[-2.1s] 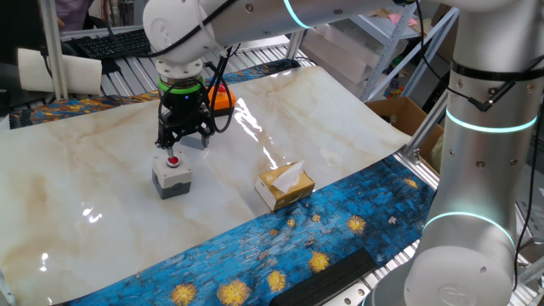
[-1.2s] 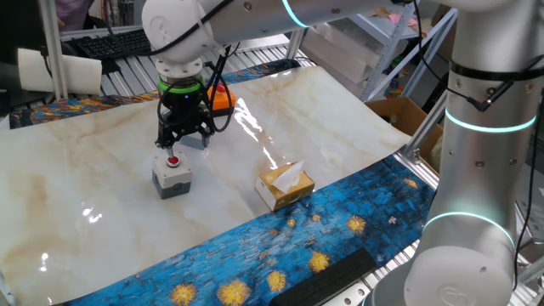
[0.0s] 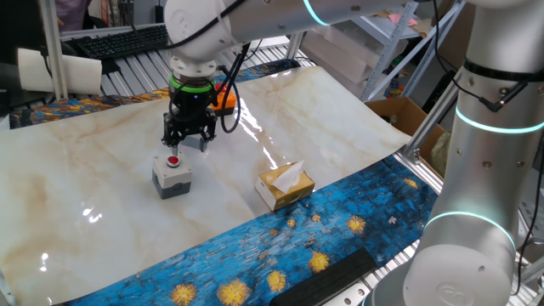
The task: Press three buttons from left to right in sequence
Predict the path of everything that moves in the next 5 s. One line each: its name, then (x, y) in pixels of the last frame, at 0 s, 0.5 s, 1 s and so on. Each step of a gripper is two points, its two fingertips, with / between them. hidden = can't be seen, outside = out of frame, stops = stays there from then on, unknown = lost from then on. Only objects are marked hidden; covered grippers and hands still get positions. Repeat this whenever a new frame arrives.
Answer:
gripper: (176, 155)/(199, 151) (176, 154)/(199, 151) (176, 154)/(199, 151) (176, 156)/(199, 153) (177, 162)/(201, 160) (177, 162)/(201, 159) (177, 161)/(200, 159) (177, 161)/(200, 159) (181, 159)/(205, 157) (189, 153)/(211, 150) (198, 142)/(214, 139)

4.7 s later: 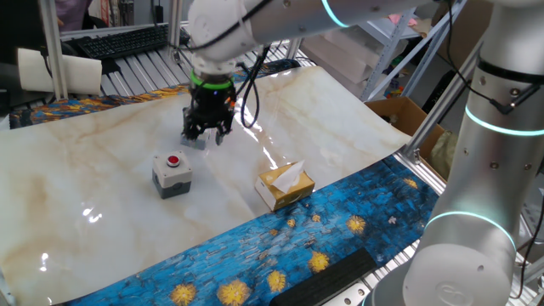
gripper: (193, 149)/(215, 145) (202, 138)/(211, 136) (211, 128)/(211, 128) (210, 126)/(210, 126) (205, 121)/(205, 121) (200, 116)/(200, 116) (198, 114)/(198, 114) (199, 111)/(199, 111) (198, 111)/(198, 111) (194, 111)/(204, 110) (199, 110)/(211, 107)

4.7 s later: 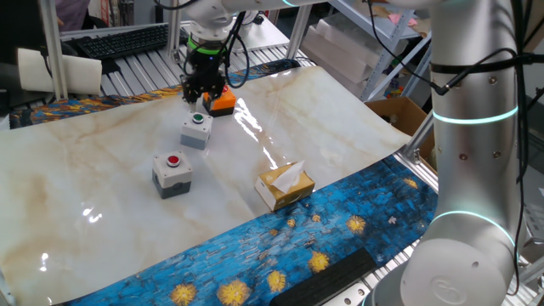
gripper: (194, 111)/(205, 109) (200, 110)/(212, 107) (199, 111)/(211, 108) (199, 112)/(212, 109) (200, 113)/(212, 110) (200, 115)/(212, 112) (200, 116)/(212, 113) (199, 117)/(212, 114) (199, 118)/(212, 115) (206, 115)/(218, 112) (211, 109)/(221, 106)

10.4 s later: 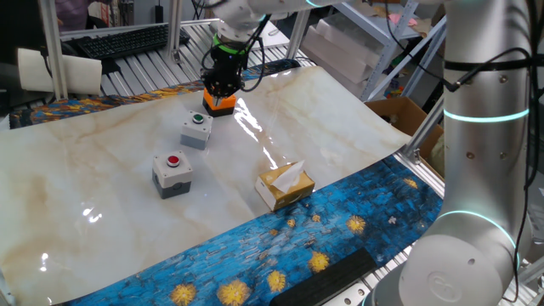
gripper: (215, 105)/(215, 105) (214, 104)/(214, 104) (215, 103)/(215, 103) (219, 99)/(219, 99) (220, 90)/(220, 90) (222, 84)/(222, 84) (224, 82)/(224, 82) (225, 83)/(225, 83) (221, 85)/(221, 85) stops

